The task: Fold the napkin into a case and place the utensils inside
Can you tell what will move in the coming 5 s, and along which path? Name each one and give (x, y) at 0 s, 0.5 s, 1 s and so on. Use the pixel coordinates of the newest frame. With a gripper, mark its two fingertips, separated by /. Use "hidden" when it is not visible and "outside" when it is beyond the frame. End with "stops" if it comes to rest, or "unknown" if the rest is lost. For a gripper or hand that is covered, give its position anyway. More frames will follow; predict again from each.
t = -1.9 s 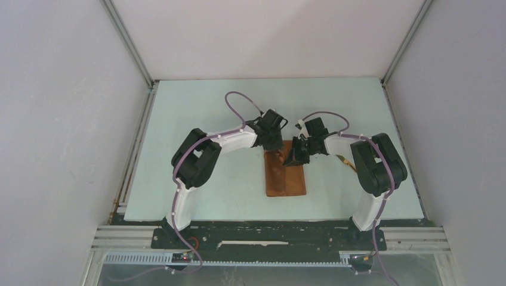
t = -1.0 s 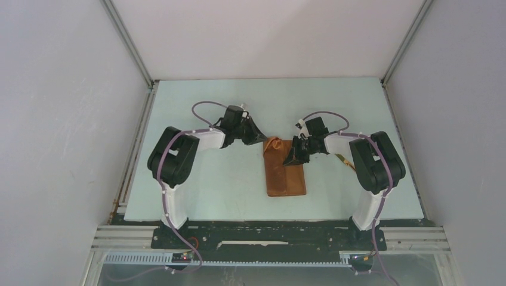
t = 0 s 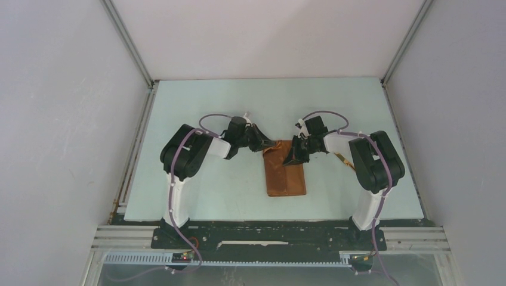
robot's left gripper: (275, 144)/(275, 144) (275, 143)/(275, 143) (275, 143)/(275, 142) (273, 135)/(276, 133) (272, 147)/(272, 147) (272, 146)/(272, 146) (272, 146)/(272, 146) (272, 146)/(272, 146) (268, 140)/(275, 132) (281, 184)/(296, 187) (295, 190)/(311, 197)
robot's right gripper: (284, 163)/(284, 163) (283, 156)/(289, 157) (268, 162)/(269, 162) (272, 163)/(272, 163) (267, 160)/(271, 162) (260, 167)/(264, 169) (262, 181)/(265, 183) (262, 192)/(265, 194) (301, 169)/(310, 175) (303, 183)/(307, 186) (306, 180)/(313, 187)

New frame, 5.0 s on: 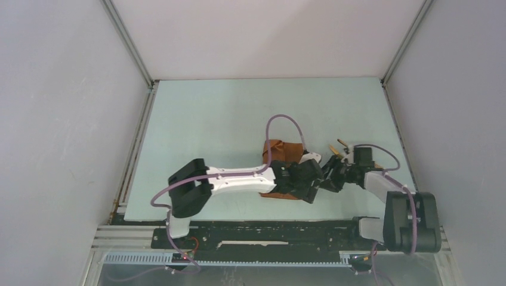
brown cloth napkin: (282, 170) (282, 170) (282, 170) (280, 169) (280, 168) (280, 168) (279, 168) (277, 169) (275, 169) (273, 169) (269, 170)
robot's left gripper: (296, 190)/(312, 197) (296, 193)/(304, 198) (296, 194)/(296, 194) (291, 189)/(291, 189) (291, 188)/(291, 188) (292, 187)/(292, 187) (292, 188)/(292, 188) (290, 190)/(290, 190) (284, 190)/(284, 190) (276, 192)/(276, 192) (270, 192)/(270, 192)
robot's right gripper: (311, 177)/(317, 185) (321, 173)/(328, 181) (318, 173)/(326, 184) (302, 169)/(309, 180) (294, 162)/(299, 172) (295, 158)/(298, 166) (297, 158)/(298, 161) (297, 156)/(297, 156) (291, 154)/(291, 154) (278, 154)/(278, 154) (273, 154)/(273, 154)

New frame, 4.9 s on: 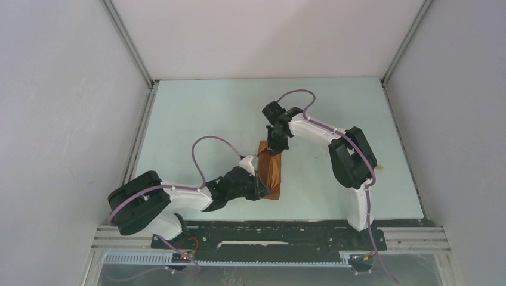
robot's left gripper: (270, 192)/(270, 192) (267, 192)/(267, 192) (257, 189)/(267, 190) (255, 177)/(269, 178) (259, 174)/(259, 174) (254, 180)/(254, 180) stops
robot's right gripper: (273, 154)/(273, 154) (268, 154)/(268, 154) (264, 153)/(264, 153) (263, 153)/(263, 153) (261, 153)/(261, 153) (259, 156)/(266, 157) (274, 148)/(286, 154) (268, 142)/(275, 148) (267, 142)/(272, 146) (266, 143)/(273, 149) (264, 146)/(273, 153)

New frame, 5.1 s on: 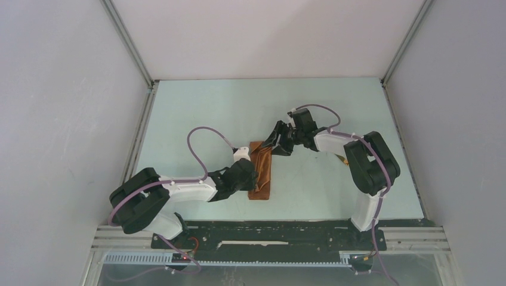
robot's left gripper: (256, 180)/(256, 180) (256, 180)/(256, 180) (256, 181)/(256, 181) (247, 174)/(261, 173) (246, 145)/(252, 144) (250, 150)/(256, 151) (248, 148)/(252, 149) (249, 149)/(249, 149) (248, 149)/(248, 149) (247, 152)/(247, 152) (243, 152)/(243, 152)
robot's right gripper: (263, 146)/(271, 152) (266, 147)/(271, 152) (267, 149)/(268, 150) (264, 150)/(264, 150) (260, 150)/(260, 150) (260, 150)/(260, 150) (259, 150)/(259, 150) (257, 149)/(257, 149) (253, 155)/(253, 155) (249, 154)/(249, 154) (248, 150)/(251, 152)

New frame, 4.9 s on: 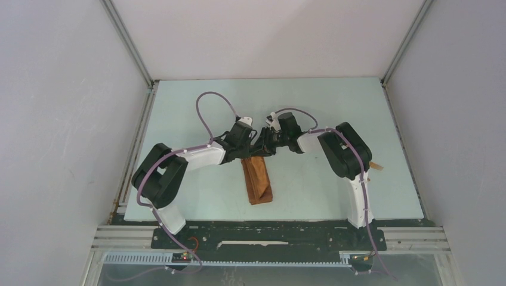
robot's left gripper: (245, 152)/(245, 152) (244, 152)/(244, 152) (244, 150)/(244, 150) (242, 149)/(242, 149) (240, 151)/(240, 151) (241, 151)/(241, 151) (238, 151)/(238, 151) (237, 151)/(237, 151) (236, 152)/(236, 152) (233, 154)/(233, 154) (231, 151)/(238, 151)
robot's right gripper: (248, 152)/(250, 154) (249, 148)/(250, 149) (246, 156)/(247, 157) (244, 154)/(247, 156) (247, 150)/(248, 151) (241, 153)/(241, 153) (242, 152)/(243, 154) (240, 153)/(240, 153) (231, 153)/(233, 154) (242, 154)/(245, 156) (257, 159)/(259, 160)

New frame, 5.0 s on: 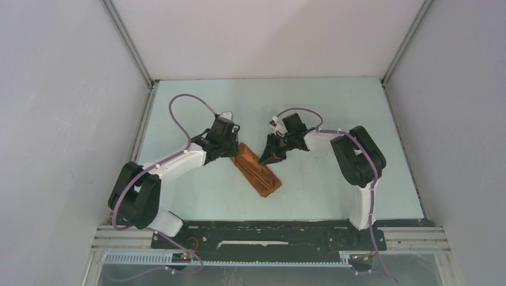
robot's left gripper: (231, 151)/(238, 151) (234, 152)/(239, 151) (227, 148)/(241, 146) (230, 179)/(239, 174) (245, 177)/(249, 173) (247, 177)/(248, 175) (249, 176)/(249, 176) (250, 176)/(250, 176) (236, 180)/(238, 178) (233, 163)/(234, 162) (238, 163)/(238, 163)
robot's right gripper: (259, 163)/(260, 164) (248, 173)/(249, 173) (250, 167)/(257, 167) (257, 177)/(264, 170) (258, 180)/(264, 172) (258, 181)/(263, 176) (260, 178)/(260, 178) (253, 182)/(253, 182) (252, 182)/(252, 182) (252, 181)/(252, 181) (251, 183)/(257, 179)

